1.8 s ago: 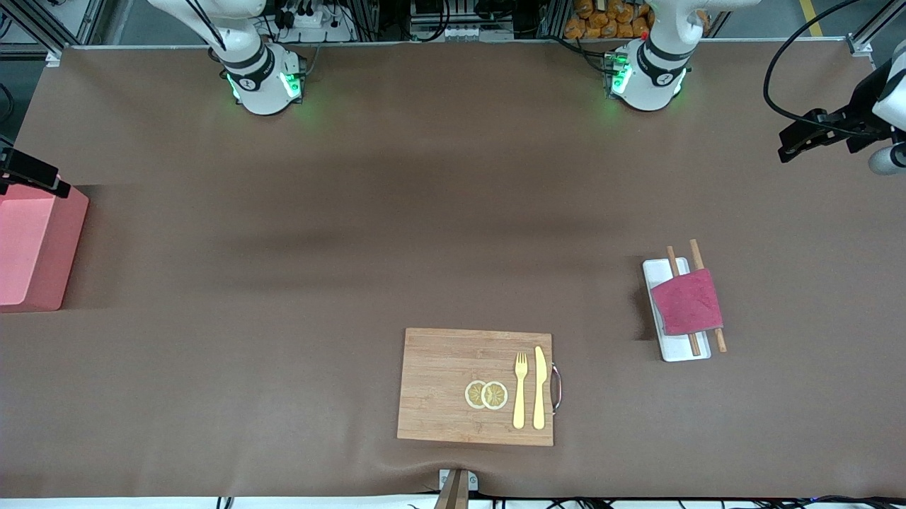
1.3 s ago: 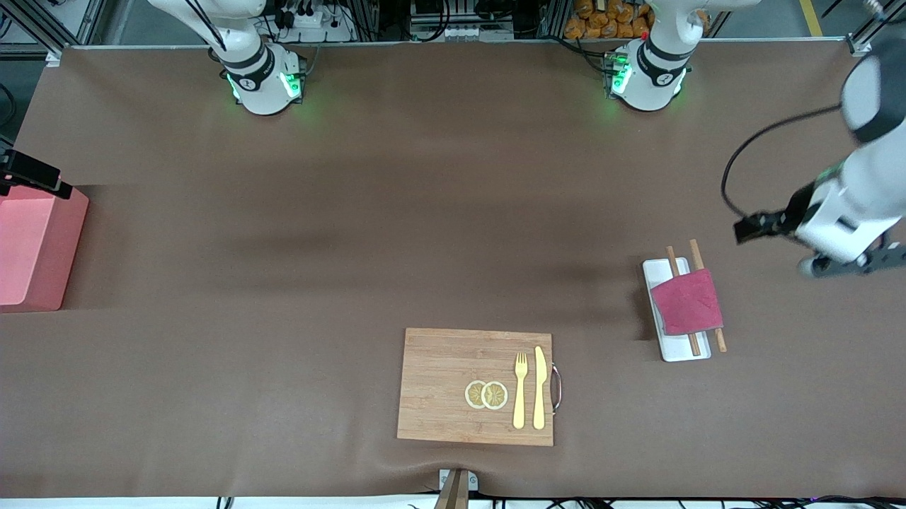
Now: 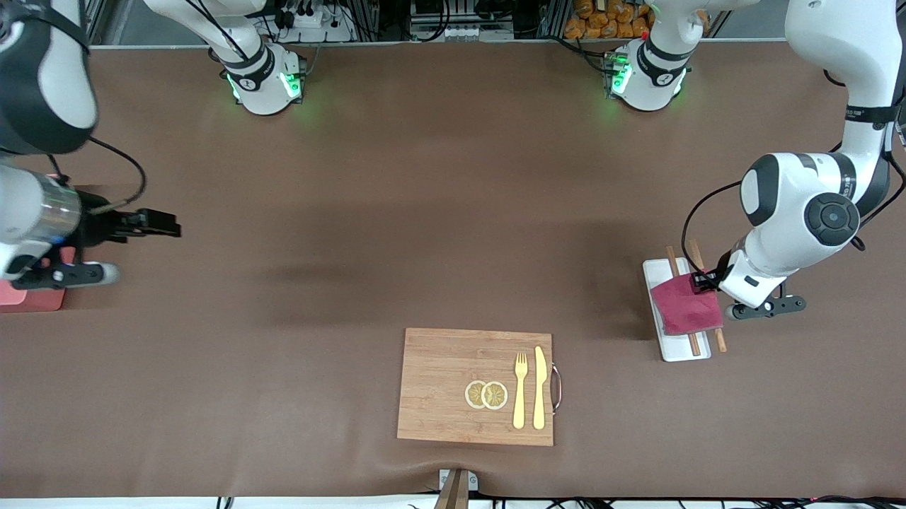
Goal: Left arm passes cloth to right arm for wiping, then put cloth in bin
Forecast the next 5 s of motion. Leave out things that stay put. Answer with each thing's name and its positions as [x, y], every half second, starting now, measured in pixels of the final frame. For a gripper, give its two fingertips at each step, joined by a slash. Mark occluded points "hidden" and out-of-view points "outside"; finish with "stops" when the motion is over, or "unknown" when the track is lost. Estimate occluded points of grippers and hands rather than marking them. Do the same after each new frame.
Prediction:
dark pink cloth: [687, 303] [687, 303] [680, 297] [622, 280] [505, 265] [464, 270] [423, 275] [397, 273] [381, 265] [316, 253] [241, 249]
robot's left gripper: [697, 291]/[718, 287] [702, 292]/[713, 290] [709, 291]/[711, 291] [636, 267]/[637, 267] [496, 245]/[497, 245] [431, 260]/[432, 259] [403, 265]/[403, 264] [388, 265]/[389, 264] [395, 283]/[403, 259] [510, 276]/[540, 242] [656, 252]/[704, 230]
robot's right gripper: [126, 235]/[176, 230] [185, 242]/[234, 231] [222, 235]/[268, 231] [247, 229]/[289, 229] [284, 245]/[318, 256] [329, 252]/[355, 276] [364, 258]/[387, 285] [381, 262]/[396, 278] [385, 271]/[387, 273] [315, 254]/[318, 255] [214, 259]/[216, 258]

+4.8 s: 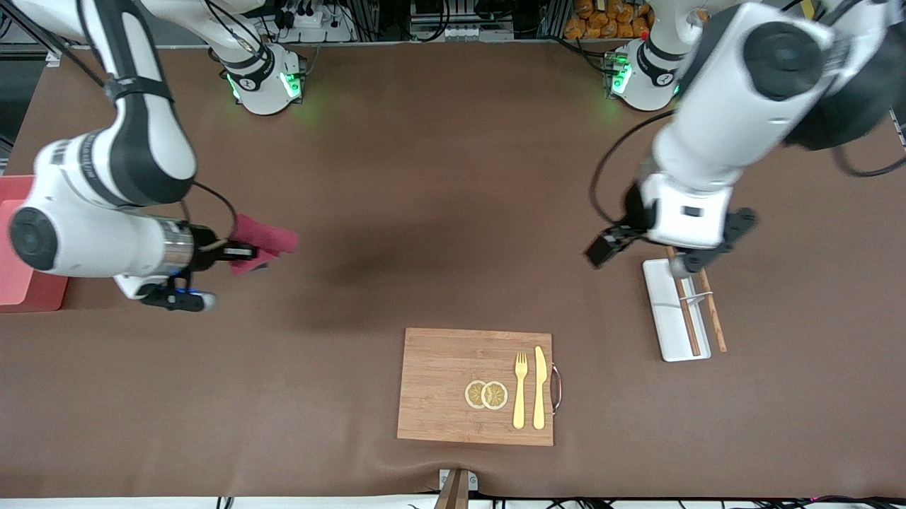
dark pink cloth: [262, 243] [216, 255] [171, 267] [121, 276] [57, 276] [79, 276] [128, 274] [177, 272] [159, 258] [33, 230] [5, 226]
robot's left gripper: [597, 263]/[637, 233] [721, 239]/[776, 226] [764, 209]/[822, 201] [766, 202]/[825, 194] [768, 202]/[827, 194] [770, 200]/[828, 192] [770, 199]/[828, 191] [775, 193]/[834, 185] stops
robot's right gripper: [253, 251]/[255, 251] [209, 272]/[211, 272] [182, 277]/[184, 276] [119, 284]/[122, 283] [50, 285]/[53, 284] [77, 286]/[79, 285] [153, 300]/[155, 299] [225, 292]/[227, 291] [156, 267]/[159, 266] [12, 240]/[15, 239] outside

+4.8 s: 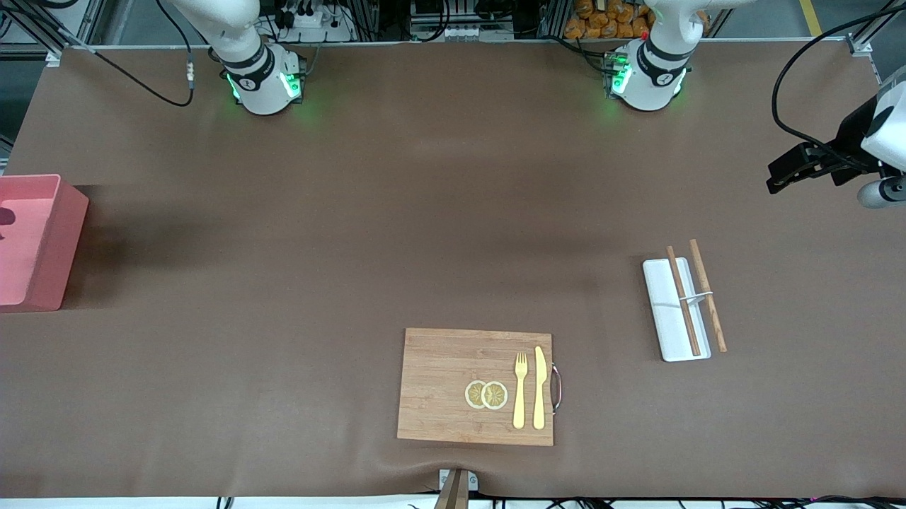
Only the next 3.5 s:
dark pink cloth: [1, 219] [12, 240] stops
robot's left gripper: [772, 189]/[832, 181] [769, 185]/[828, 177] [773, 177]/[834, 168] [773, 175]/[833, 166] [773, 174]/[833, 166] [774, 174]/[834, 165] [780, 163]/[842, 155] unknown
robot's right gripper: outside outside outside [12, 248]/[69, 237] [68, 180]/[123, 184] [54, 162]/[106, 171] [17, 176]/[71, 182] unknown

